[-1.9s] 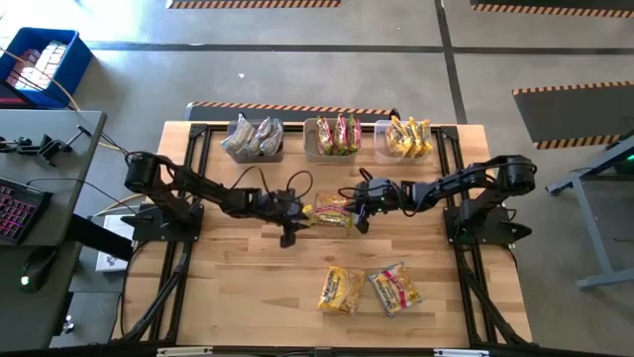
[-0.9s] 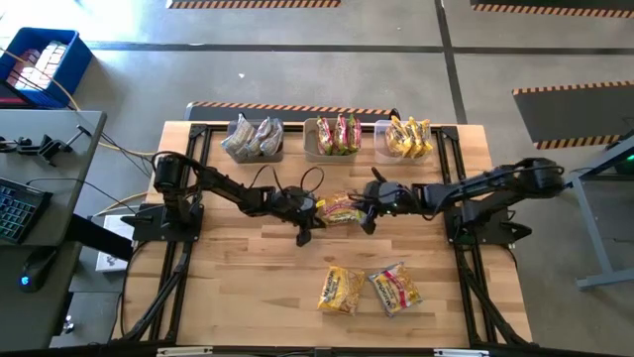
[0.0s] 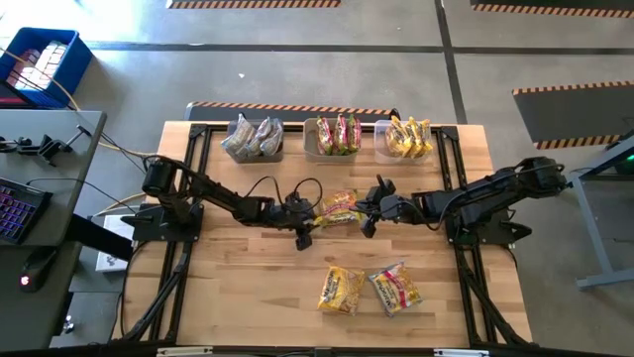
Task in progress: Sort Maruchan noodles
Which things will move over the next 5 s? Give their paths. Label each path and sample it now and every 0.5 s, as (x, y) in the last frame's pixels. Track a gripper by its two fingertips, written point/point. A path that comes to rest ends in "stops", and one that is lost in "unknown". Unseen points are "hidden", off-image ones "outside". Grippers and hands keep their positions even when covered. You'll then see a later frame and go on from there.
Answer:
pink and yellow noodle packet: (337, 207) (338, 207) (343, 207) (345, 206) (346, 207) (347, 207) (349, 206) (350, 206) (348, 208) (343, 214) (335, 217)
robot's left gripper: (318, 218)/(320, 226) (318, 213)/(321, 222) (327, 217)/(330, 226) (337, 220)/(338, 222) (337, 221)/(337, 221) (338, 218)/(338, 218) (339, 215)/(339, 215) (342, 215)/(342, 215) (343, 219)/(343, 219) (342, 226)/(342, 226) (342, 234)/(342, 234)
robot's right gripper: (355, 204)/(355, 204) (355, 202)/(355, 202) (355, 202)/(355, 202) (355, 202)/(355, 202) (355, 203)/(355, 203) (357, 219)/(357, 218) (362, 223)/(365, 227) (350, 214)/(348, 223) (354, 211)/(351, 219) (349, 208)/(347, 216) (332, 216)/(334, 222)

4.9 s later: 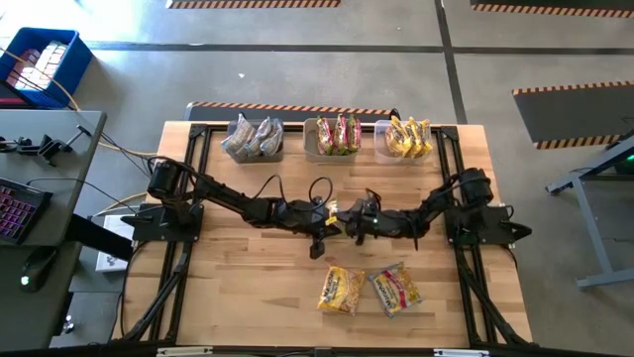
pink and yellow noodle packet: (336, 217) (334, 216) (320, 199) (310, 173) (316, 124) (316, 128) (317, 133) stops
robot's left gripper: (342, 233)/(342, 233) (342, 234)/(342, 234) (312, 217)/(312, 217) (290, 200)/(290, 200) (288, 189)/(288, 189) (289, 192)/(289, 192) (289, 192)/(289, 192) (289, 195)/(289, 195) (289, 195)/(289, 195) (289, 199)/(289, 199) (288, 202)/(288, 202)
robot's right gripper: (334, 215)/(336, 222) (323, 219)/(324, 220) (321, 219)/(322, 219) (315, 174)/(316, 173) (323, 123)/(325, 122) (322, 128)/(324, 127) (318, 133)/(320, 133) (317, 135)/(320, 134) (317, 128)/(325, 123) (324, 137)/(325, 137) (331, 160)/(331, 160)

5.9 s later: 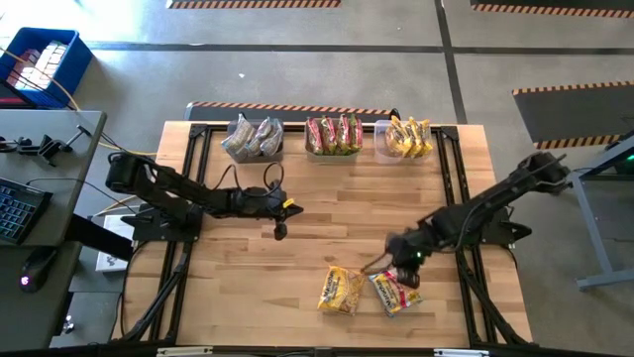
blue-edged noodle packet: (395, 289) (387, 281) (365, 253) (337, 217) (327, 214) (324, 215) (320, 215) stops
robot's left gripper: (304, 210)/(304, 210) (304, 210)/(304, 210) (304, 211)/(304, 211) (304, 212)/(304, 214) (297, 204)/(297, 204) (311, 224)/(311, 224) (327, 234)/(327, 234) (312, 208)/(313, 209) (329, 199)/(329, 206) stops
robot's right gripper: (398, 270)/(398, 270) (405, 282)/(405, 282) (381, 240)/(381, 240) (342, 210)/(342, 210) (347, 215)/(347, 215) (352, 217)/(352, 217) (336, 201)/(336, 201) (325, 201)/(325, 201) (349, 206)/(349, 206) stops

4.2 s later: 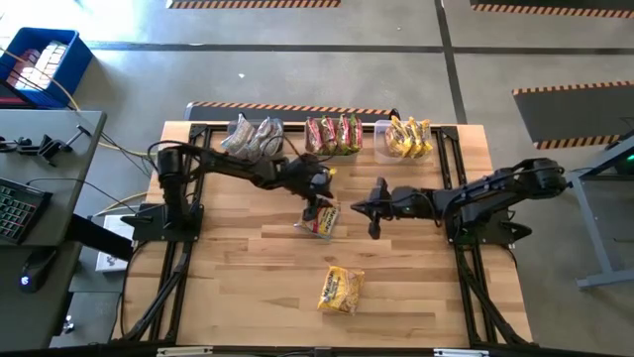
blue-edged noodle packet: (318, 217) (317, 217) (318, 217) (316, 217) (318, 214) (320, 209) (323, 203) (328, 193) (333, 188) (336, 186) (332, 182)
robot's left gripper: (333, 199)/(332, 206) (329, 204)/(328, 210) (334, 197)/(333, 202) (330, 202)/(328, 209) (327, 207)/(327, 208) (327, 199)/(327, 199) (329, 193)/(329, 193) (329, 183)/(329, 183) (327, 177)/(327, 177) stops
robot's right gripper: (351, 208)/(351, 208) (350, 208)/(350, 208) (350, 208)/(350, 208) (350, 208)/(350, 208) (351, 206)/(351, 206) (350, 210)/(353, 203) (341, 218)/(346, 208) (322, 217)/(327, 206) (326, 198)/(331, 192) (330, 198)/(339, 189) (330, 201)/(338, 191)

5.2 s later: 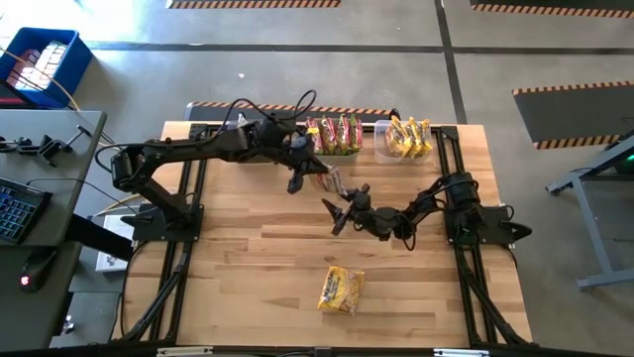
blue-edged noodle packet: (328, 179) (335, 178) (338, 178) (334, 180) (317, 181) (312, 180) (313, 179) (314, 178) (316, 177) (320, 175) (326, 166)
robot's left gripper: (327, 172)/(327, 172) (325, 171)/(325, 171) (325, 171)/(325, 171) (324, 172)/(324, 172) (321, 174)/(321, 174) (321, 166)/(321, 166) (320, 162)/(320, 162) (320, 162)/(320, 162) (319, 160)/(319, 160) (307, 163)/(308, 168) (306, 167)/(307, 173)
robot's right gripper: (323, 200)/(331, 189) (324, 197)/(333, 186) (330, 193)/(342, 182) (331, 194)/(342, 183) (321, 196)/(330, 184) (318, 200)/(326, 188) (318, 199)/(324, 187) (310, 195)/(316, 183) (313, 189)/(316, 184) (316, 187)/(320, 183) (331, 178)/(334, 174)

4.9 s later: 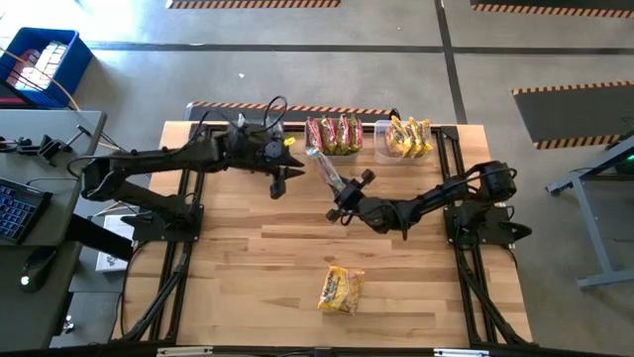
blue-edged noodle packet: (326, 170) (328, 153) (319, 133) (315, 130) (314, 128) (314, 129) (313, 128) (314, 122) (291, 108) (276, 115) (261, 122)
robot's left gripper: (303, 166)/(304, 172) (312, 166)/(313, 172) (313, 144)/(317, 151) (308, 133)/(312, 138) (306, 131)/(310, 133) (309, 134)/(312, 136) (306, 129)/(310, 131) (305, 123)/(305, 123) (286, 112)/(286, 112) (247, 119)/(247, 119) (241, 118)/(242, 119)
robot's right gripper: (328, 180)/(331, 176) (338, 161)/(341, 157) (329, 143)/(332, 139) (326, 137)/(328, 133) (326, 133)/(327, 130) (324, 135)/(325, 132) (323, 136)/(325, 132) (323, 137)/(325, 131) (329, 139)/(332, 135) (311, 181)/(311, 181) (321, 183)/(321, 183)

